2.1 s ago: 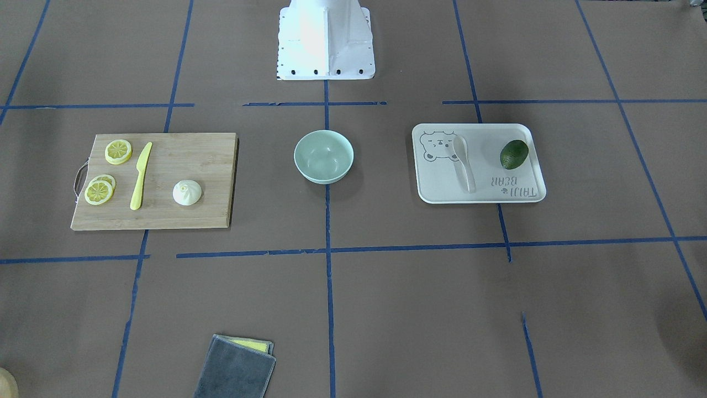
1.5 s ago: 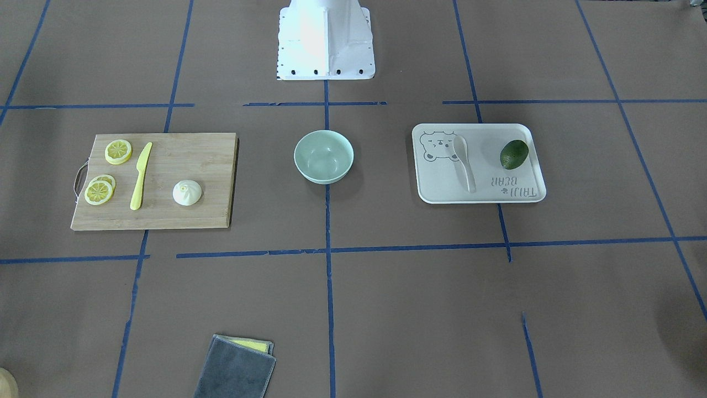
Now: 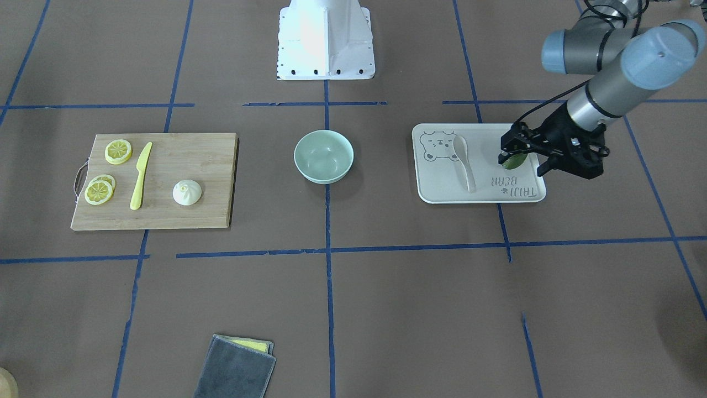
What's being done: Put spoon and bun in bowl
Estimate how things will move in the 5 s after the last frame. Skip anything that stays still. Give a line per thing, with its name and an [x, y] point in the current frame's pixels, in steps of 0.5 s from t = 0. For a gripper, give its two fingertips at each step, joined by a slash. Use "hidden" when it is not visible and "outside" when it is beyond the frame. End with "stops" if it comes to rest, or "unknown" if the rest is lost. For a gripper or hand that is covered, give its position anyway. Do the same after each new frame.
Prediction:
white spoon: [463, 161] [463, 161] [463, 161] [463, 161] [463, 161] [442, 161] [385, 159] [348, 161] [335, 165] [325, 168] [325, 169]
robot's left gripper: [540, 172]/[504, 160] [491, 174]/[458, 170] [483, 176]/[454, 174] [482, 177]/[456, 176] [476, 177]/[463, 177] [457, 176]/[455, 176] [388, 170]/[386, 170] [327, 165]/[325, 165] [326, 176]/[323, 176] [352, 177]/[337, 176] [409, 174]/[370, 167]
robot's right gripper: outside outside outside outside outside outside outside outside outside [14, 151]/outside [114, 159]/[77, 171]

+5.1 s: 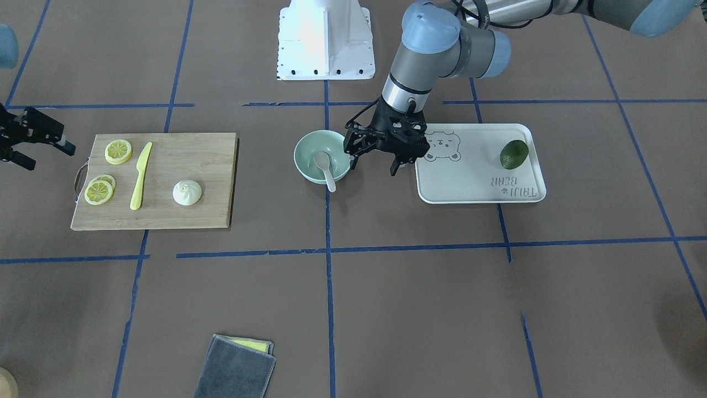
white bun: [187, 192] [187, 192] [187, 192] [187, 192] [187, 192] [187, 192] [187, 192] [193, 194] [215, 191] [256, 175] [296, 160]
robot's left gripper: [414, 174]/[375, 167] [427, 173]/[388, 166] [428, 174]/[389, 167] [429, 174]/[390, 167] [429, 174]/[390, 168] [432, 175]/[393, 169] [433, 175]/[395, 169] [434, 175]/[395, 169] [435, 175]/[396, 169] [444, 173]/[405, 167] [458, 177]/[418, 171]
robot's right gripper: [129, 162]/[92, 173] [180, 176]/[142, 184] [193, 186]/[154, 192] [201, 183]/[163, 190] [202, 185]/[167, 190] [201, 187]/[169, 192] [204, 191]/[175, 195] [203, 192]/[181, 196] [220, 194]/[206, 197] [266, 182]/[252, 184] [310, 158]/[296, 161]

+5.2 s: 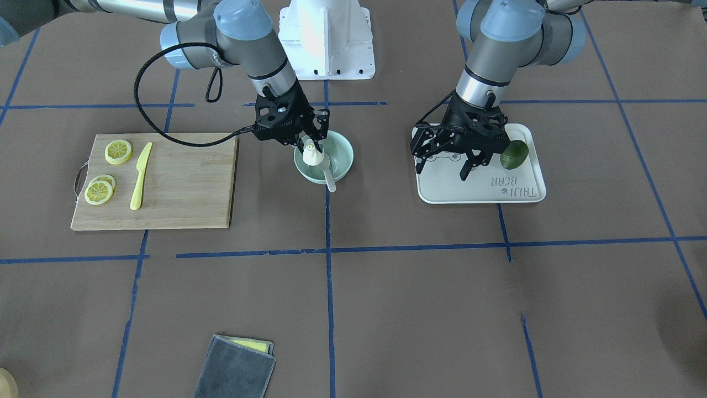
robot's left gripper: [460, 178]/[420, 172] [461, 178]/[421, 172] [467, 179]/[427, 173] [517, 188]/[474, 180] [634, 186]/[584, 172] outside outside outside outside outside outside
robot's right gripper: [320, 152]/[306, 155] [331, 145]/[312, 149] [335, 143]/[299, 149] [266, 159]/[227, 165] [134, 174]/[90, 183] [9, 171]/outside outside outside outside outside outside

